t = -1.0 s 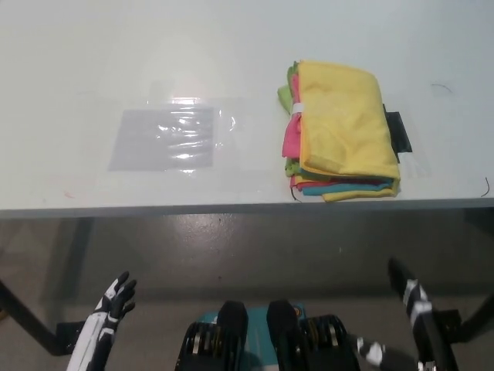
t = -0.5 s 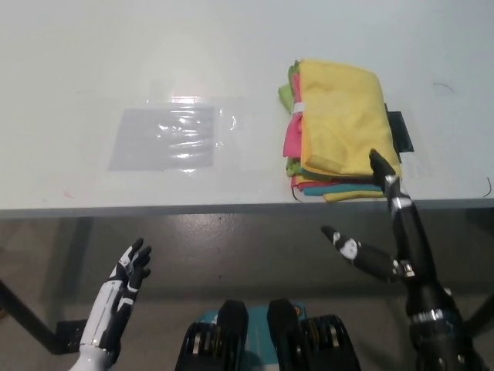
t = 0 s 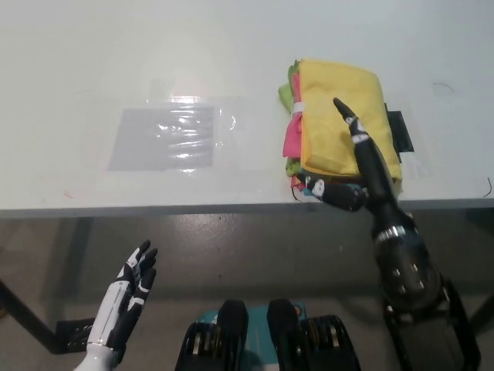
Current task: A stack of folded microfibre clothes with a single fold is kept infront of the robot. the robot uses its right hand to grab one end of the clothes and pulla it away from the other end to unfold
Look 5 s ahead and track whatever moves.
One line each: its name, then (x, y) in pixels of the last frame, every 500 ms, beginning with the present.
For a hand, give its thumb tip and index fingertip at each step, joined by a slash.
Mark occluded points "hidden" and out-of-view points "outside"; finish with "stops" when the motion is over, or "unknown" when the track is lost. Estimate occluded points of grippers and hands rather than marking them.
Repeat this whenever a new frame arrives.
stack of multicoloured microfibre cloths: (342, 130) (343, 129) (345, 129) (349, 131) (363, 133) (387, 138) (398, 144) stops
left hand: (153, 270)/(147, 241) (157, 277)/(152, 249) (160, 278)/(154, 250) (160, 274)/(155, 246) (156, 270)/(153, 242) (151, 272)/(152, 244) (149, 274)/(151, 246) (150, 277)/(151, 250) (149, 281)/(146, 255) (144, 274)/(141, 248) (139, 262)/(137, 242)
right hand: (297, 175)/(334, 99) (299, 160)/(319, 83) (315, 149)/(342, 87) (357, 121)/(384, 91) (399, 117)/(436, 98) (448, 147)/(483, 125) outside outside (309, 310)/(375, 220) (327, 315)/(376, 241) (335, 311)/(382, 241)

